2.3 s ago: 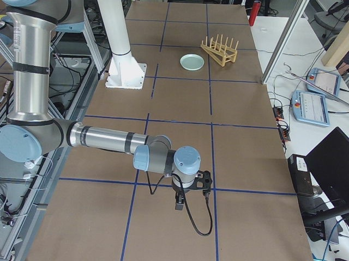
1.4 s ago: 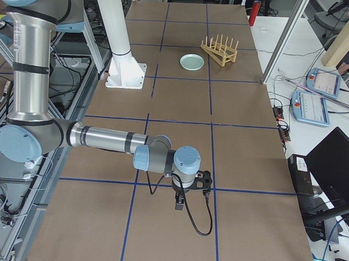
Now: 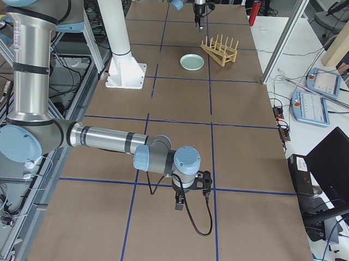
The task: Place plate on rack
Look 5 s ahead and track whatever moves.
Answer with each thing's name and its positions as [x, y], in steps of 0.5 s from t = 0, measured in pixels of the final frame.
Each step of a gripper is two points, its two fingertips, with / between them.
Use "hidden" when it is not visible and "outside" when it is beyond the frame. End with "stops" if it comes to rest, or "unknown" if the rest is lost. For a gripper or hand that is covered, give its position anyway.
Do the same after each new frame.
pale green plate: [192, 62] [192, 62] [192, 62] [192, 62] [192, 62] [196, 56] [199, 49] [207, 37] [219, 28] [230, 23] [235, 24]
right gripper: [201, 32]/[197, 28] [198, 57]/[194, 53] [196, 69]/[194, 65] [196, 71]/[194, 67] [196, 71]/[195, 69] [200, 61]/[199, 59] [204, 51]/[203, 49] [213, 35]/[212, 33] [223, 22]/[222, 20] [232, 13]/[230, 12] [236, 15]/[235, 13]

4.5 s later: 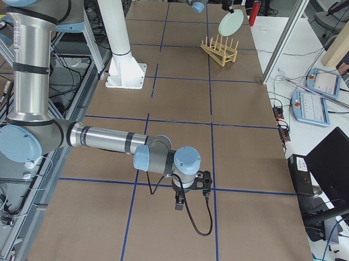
pale green plate: [231, 23] [235, 24] [236, 27] [234, 32] [233, 35] [232, 37] [231, 39] [230, 41] stops
right gripper: [232, 13]/[231, 11] [237, 15]/[235, 13] [237, 18]/[236, 17] [236, 23]/[234, 21] [234, 26]/[232, 25] [233, 28]/[231, 26] [232, 30]/[230, 28] outside outside outside outside

